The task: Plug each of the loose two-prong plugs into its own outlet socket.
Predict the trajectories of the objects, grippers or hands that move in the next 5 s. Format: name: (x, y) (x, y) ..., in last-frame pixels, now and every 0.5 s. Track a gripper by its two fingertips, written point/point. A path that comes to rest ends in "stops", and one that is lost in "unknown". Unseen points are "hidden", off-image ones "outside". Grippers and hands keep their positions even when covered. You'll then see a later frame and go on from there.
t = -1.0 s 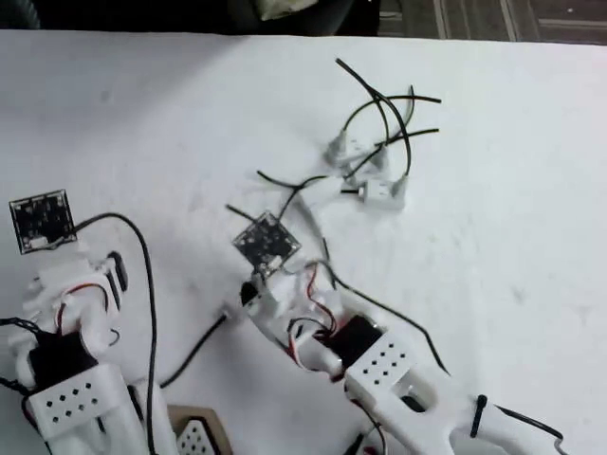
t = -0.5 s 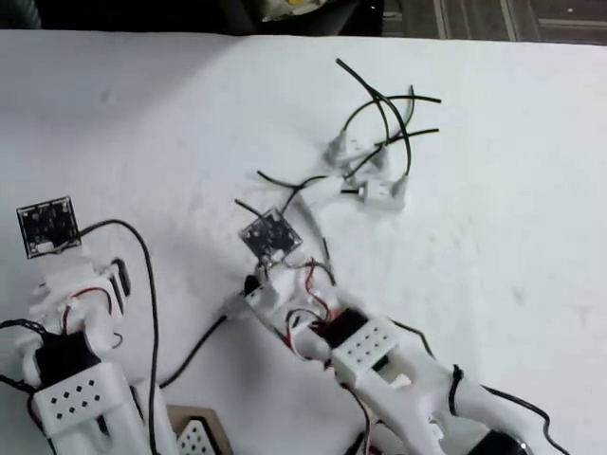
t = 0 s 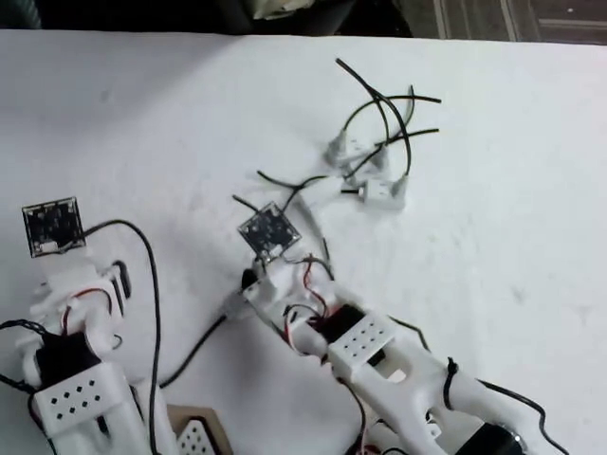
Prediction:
white plug and socket with black wires: (246, 294) (246, 295) (249, 300) (253, 306) (256, 311) (258, 313) (258, 313) (257, 312) (257, 313) (257, 314) (260, 309)
right gripper: (249, 271)/(275, 254) (251, 276)/(277, 260) (255, 282)/(279, 264) (259, 288)/(282, 268) (263, 293)/(284, 273) (266, 298)/(287, 276) (268, 299)/(288, 277) (268, 294)/(287, 275) (275, 286)/(286, 275) (276, 282)/(283, 275) (281, 275)/(287, 270)

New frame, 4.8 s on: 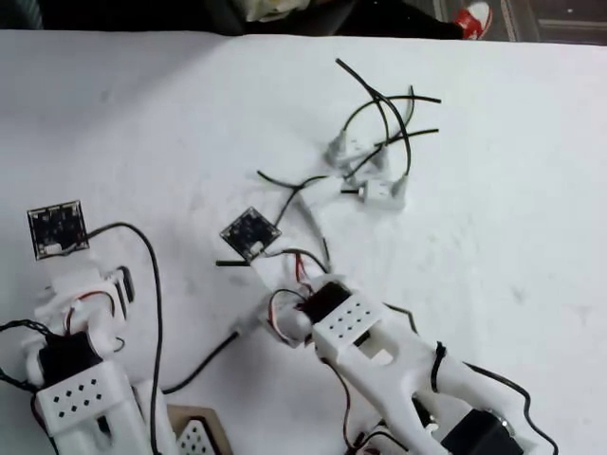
white plug and socket with black wires: (257, 315) (265, 300) (300, 242) (313, 258) (323, 270) (332, 276) (340, 283) (345, 287) stops
left gripper: (123, 267)/(110, 271) (123, 267)/(110, 271) (126, 267)/(113, 270) (135, 270)/(121, 272) (151, 273)/(138, 274) (168, 288)/(155, 287) (184, 305)/(171, 302) (195, 316)/(182, 313) (196, 318)/(183, 315) stops
right gripper: (277, 282)/(283, 277) (287, 264)/(293, 260) (331, 219)/(338, 216) (365, 240)/(373, 238) (385, 261)/(394, 259) (390, 271)/(405, 268) (391, 279)/(414, 275) (390, 288)/(418, 284) (386, 299)/(415, 295) (383, 308)/(413, 304) (381, 316)/(411, 311)

